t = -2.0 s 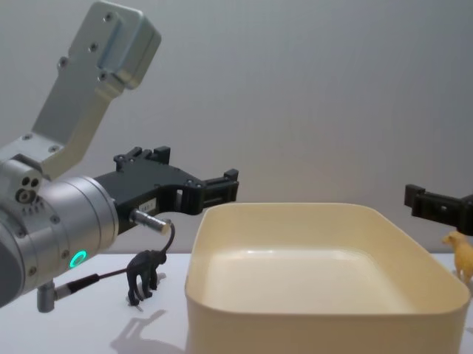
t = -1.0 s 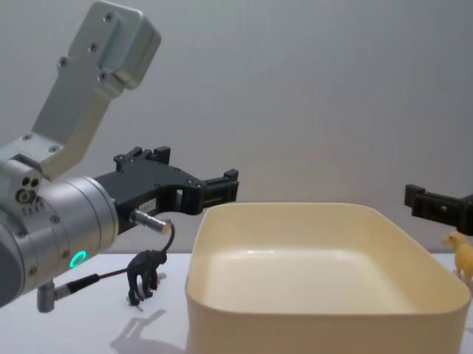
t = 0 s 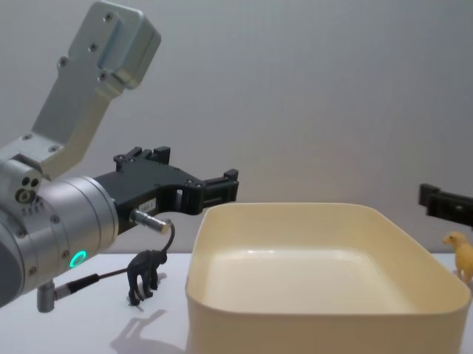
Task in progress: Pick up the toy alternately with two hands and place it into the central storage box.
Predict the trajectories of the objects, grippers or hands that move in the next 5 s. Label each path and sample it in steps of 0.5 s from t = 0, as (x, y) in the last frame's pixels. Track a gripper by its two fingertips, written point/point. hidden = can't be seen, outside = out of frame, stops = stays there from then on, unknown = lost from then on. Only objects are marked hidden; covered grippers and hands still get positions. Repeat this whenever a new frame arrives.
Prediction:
orange spotted toy leopard: hidden hidden hidden hidden hidden hidden hidden hidden hidden (390, 195) (368, 240)
robot's right gripper: (423, 193)/outside outside outside outside outside outside outside outside outside (417, 202)/(435, 198) (326, 188)/(359, 181)

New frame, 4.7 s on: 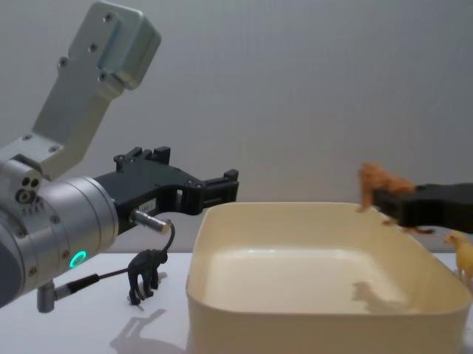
orange spotted toy leopard: (390, 195) (353, 270) (346, 285) stops
yellow toy sheep: (467, 258) (467, 258) (467, 258) (467, 258) (467, 258) (467, 258) (467, 258) (467, 258) (460, 257) (460, 221) (459, 185)
robot's right gripper: (376, 195)/(393, 191) (319, 187)/(361, 178) (380, 177)/(437, 169) outside outside outside (451, 270)/outside (446, 274)/outside (455, 272)/outside outside outside

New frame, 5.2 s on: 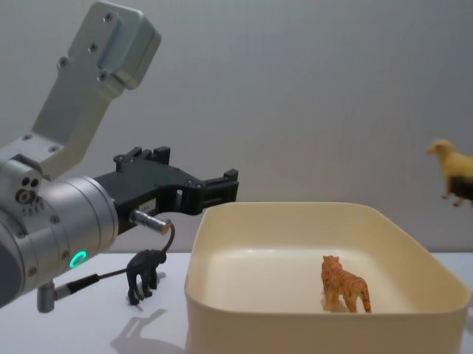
yellow toy sheep: (459, 170) (381, 178) (357, 279) stops
black toy panther: (146, 274) (146, 274) (146, 274) (146, 274) (146, 274) (146, 274) (146, 274) (146, 274) (146, 274) (143, 271) (138, 268)
robot's left gripper: (171, 155)/(233, 180) (171, 154)/(233, 180) (171, 155)/(233, 180) (171, 155)/(233, 180) (173, 154)/(235, 179) (182, 141)/(241, 161) (159, 154)/(216, 169) (138, 189)/(192, 203) (123, 221)/(176, 235) (120, 248)/(171, 263) (125, 263)/(161, 273)
robot's right gripper: (453, 184)/(472, 183) (373, 182)/(393, 181) (336, 182)/(380, 179) (397, 158)/(453, 158) (437, 144)/outside (450, 139)/outside (453, 138)/outside stops

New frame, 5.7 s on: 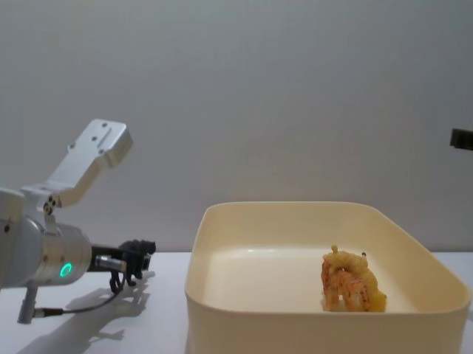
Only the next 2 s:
black toy panther: (131, 263) (158, 230) (186, 197) (222, 225) (255, 280)
robot's left gripper: (125, 257)/(142, 262) (131, 225)/(150, 230) (174, 191)/(191, 198) (211, 163)/(226, 175) (231, 134)/(257, 169)

